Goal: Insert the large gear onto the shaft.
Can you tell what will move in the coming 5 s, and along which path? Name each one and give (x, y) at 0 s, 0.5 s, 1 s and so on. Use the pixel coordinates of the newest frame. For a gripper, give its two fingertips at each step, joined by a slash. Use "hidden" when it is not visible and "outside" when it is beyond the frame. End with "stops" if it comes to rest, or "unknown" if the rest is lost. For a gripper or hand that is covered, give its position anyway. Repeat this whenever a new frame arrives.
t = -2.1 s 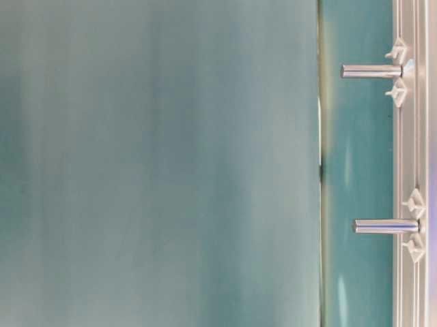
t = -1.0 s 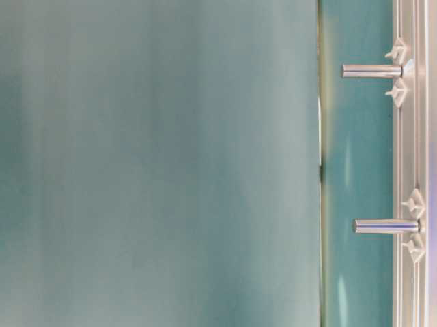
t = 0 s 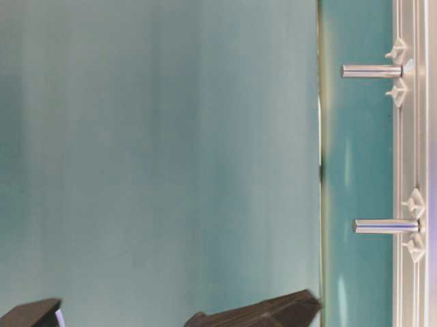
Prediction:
robot's left gripper: (278, 296)/(279, 298) (359, 282)/(360, 283) (435, 261)/outside outside outside outside (434, 205)/outside outside outside outside outside

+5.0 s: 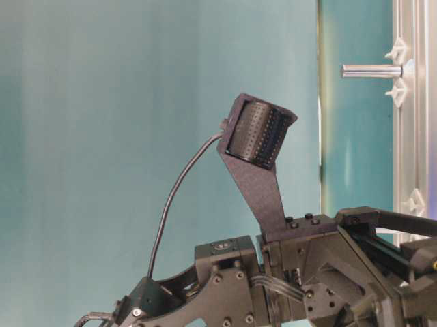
large blue gear: hidden hidden hidden hidden hidden hidden hidden (436, 213) (359, 172) (274, 136) (275, 112)
robot's left gripper: outside outside outside outside outside outside outside (414, 199)/outside (309, 160)/(338, 167) (215, 117)/(223, 119) (234, 105)/(248, 106)

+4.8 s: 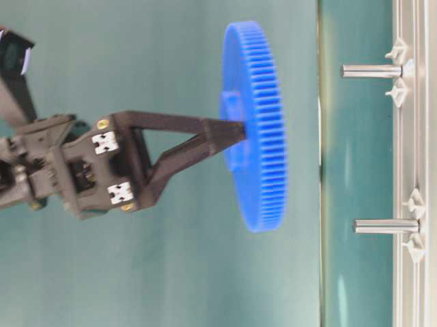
large blue gear: (255, 126) (300, 93) (306, 78) (317, 70) (333, 69) (342, 66) (342, 64) (346, 61) (349, 67) (348, 72) (345, 71)
robot's left gripper: (216, 115)/(224, 117) (255, 88)/(272, 88) (268, 78)/(287, 77) (275, 60)/(295, 56) (293, 62)/(316, 58) (306, 58)/(331, 53) (304, 60)/(328, 54) (313, 54)/(339, 46) (316, 71)/(343, 66) (310, 65)/(336, 57) (307, 72)/(330, 64)

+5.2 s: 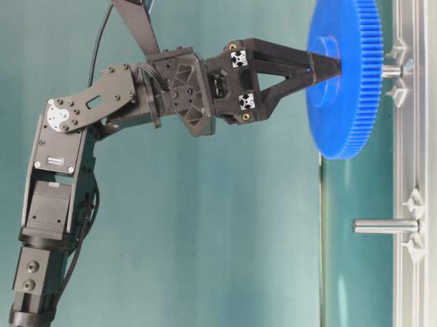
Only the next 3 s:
large blue gear: (345, 71) (345, 71) (345, 71) (344, 70) (349, 70) (368, 70) (386, 70)
robot's left gripper: (307, 72)/(330, 64) (307, 73)/(330, 64) (305, 73)/(328, 63) (302, 68)/(325, 58) (298, 65)/(325, 54) (293, 62)/(319, 52) (288, 61)/(313, 47)

